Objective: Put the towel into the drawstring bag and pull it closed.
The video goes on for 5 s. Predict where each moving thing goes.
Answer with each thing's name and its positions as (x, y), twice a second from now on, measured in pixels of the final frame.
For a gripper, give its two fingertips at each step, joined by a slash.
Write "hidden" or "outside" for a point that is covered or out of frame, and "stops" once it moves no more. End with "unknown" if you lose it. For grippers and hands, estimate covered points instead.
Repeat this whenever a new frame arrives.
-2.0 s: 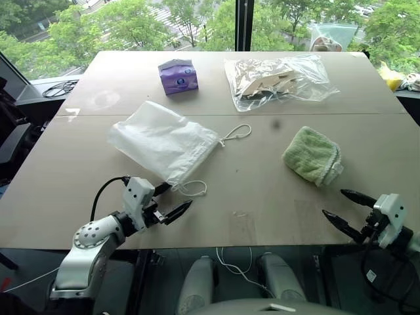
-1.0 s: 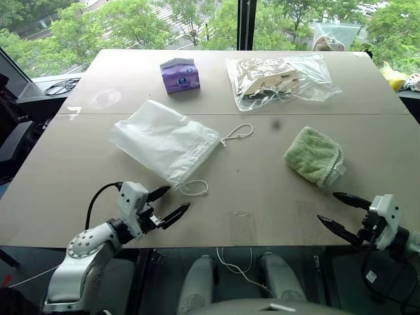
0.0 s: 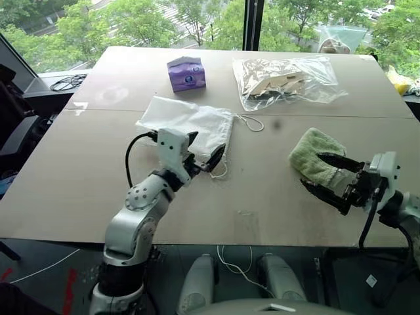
white drawstring bag: (186, 126) (186, 126) (184, 126) (176, 124) (188, 113) (197, 110) (196, 119) (203, 129) (204, 131) (202, 130) (200, 128)
left gripper: (198, 132)/(225, 144) (212, 131)/(238, 137) (212, 133)/(236, 140) (205, 133)/(215, 136) (207, 128)/(214, 130) (207, 130)/(211, 132) (207, 145)/(211, 147) (213, 140)/(227, 154) (222, 138)/(238, 158) (216, 138)/(231, 162) (208, 134)/(224, 155)
right gripper: (316, 154)/(300, 179) (327, 143)/(308, 165) (331, 148)/(317, 169) (328, 145)/(315, 168) (332, 143)/(316, 166) (336, 144)/(318, 166) (321, 149)/(306, 173) (318, 154)/(302, 178) (319, 154)/(302, 177) (323, 152)/(305, 175) (323, 150)/(305, 172)

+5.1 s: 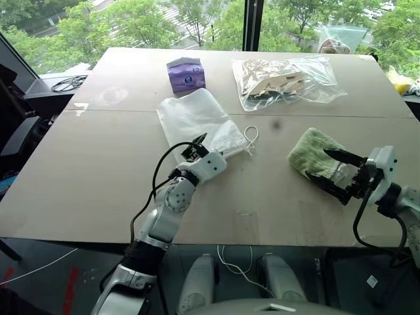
white drawstring bag: (199, 128) (197, 126) (192, 121) (194, 117) (218, 112) (249, 104) (249, 108) (248, 112) (251, 109) (261, 103) (261, 103)
green towel: (318, 157) (318, 157) (318, 157) (318, 157) (318, 157) (316, 156) (323, 152) (324, 157) (290, 181) (267, 155) (281, 134)
left gripper: (207, 133)/(222, 154) (189, 140)/(208, 158) (175, 137)/(192, 154) (179, 134)/(186, 143) (201, 126)/(205, 129) (221, 102)/(224, 105) (224, 107)/(227, 110) (226, 112)/(230, 114) (241, 108)/(243, 110) (258, 120)/(260, 123) (268, 135)/(269, 138)
right gripper: (324, 150)/(305, 172) (311, 146)/(294, 172) (301, 150)/(286, 177) (301, 149)/(285, 174) (306, 146)/(288, 171) (322, 141)/(300, 164) (324, 150)/(314, 159) (324, 157)/(319, 162) (293, 183)/(291, 186) (267, 155)/(265, 158) (281, 135)/(278, 138)

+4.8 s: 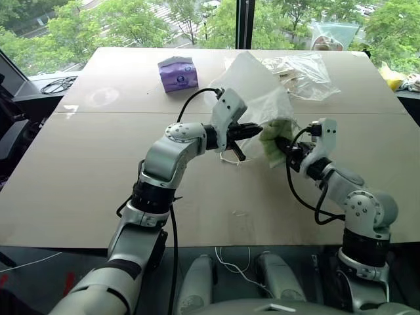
white drawstring bag: (257, 100) (268, 109) (274, 112) (279, 110) (280, 116) stops
green towel: (278, 140) (286, 125) (283, 122) (281, 118) (282, 124) (282, 125) (283, 125) (284, 126) (285, 127) stops
left gripper: (261, 127)/(263, 129) (278, 148)/(279, 150) (274, 133)/(275, 135) (272, 100)/(273, 102) (276, 104)/(278, 106) (276, 105)/(277, 107) (276, 106)/(277, 108) (277, 111)/(279, 114) (272, 126)/(274, 132) (267, 141)/(270, 150) (247, 139)/(251, 145)
right gripper: (278, 138)/(276, 141) (286, 130)/(283, 133) (287, 122)/(278, 127) (264, 142)/(260, 145) (308, 162)/(290, 170) (318, 158)/(305, 163) (328, 153)/(320, 157) (343, 139)/(339, 141) (343, 138)/(339, 140) stops

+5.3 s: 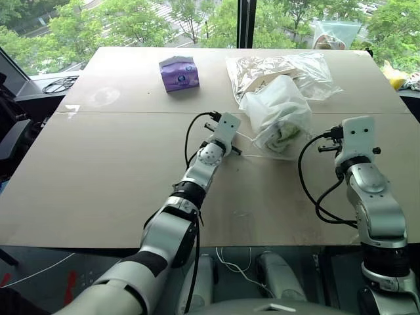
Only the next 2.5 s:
white drawstring bag: (278, 116) (280, 98) (275, 107) (266, 118) (259, 121) (263, 121)
green towel: (284, 131) (282, 103) (276, 110) (269, 123) (265, 127) (268, 128)
left gripper: (230, 131)/(233, 133) (174, 78)/(178, 80) (150, 85)/(154, 87) (182, 122)/(190, 130) (227, 151)/(239, 167) (207, 169)/(220, 185)
right gripper: (343, 136)/(339, 137) (401, 113)/(398, 115) (419, 130)/(416, 132) (383, 150)/(371, 158) (337, 158)/(314, 174) (343, 169)/(324, 188)

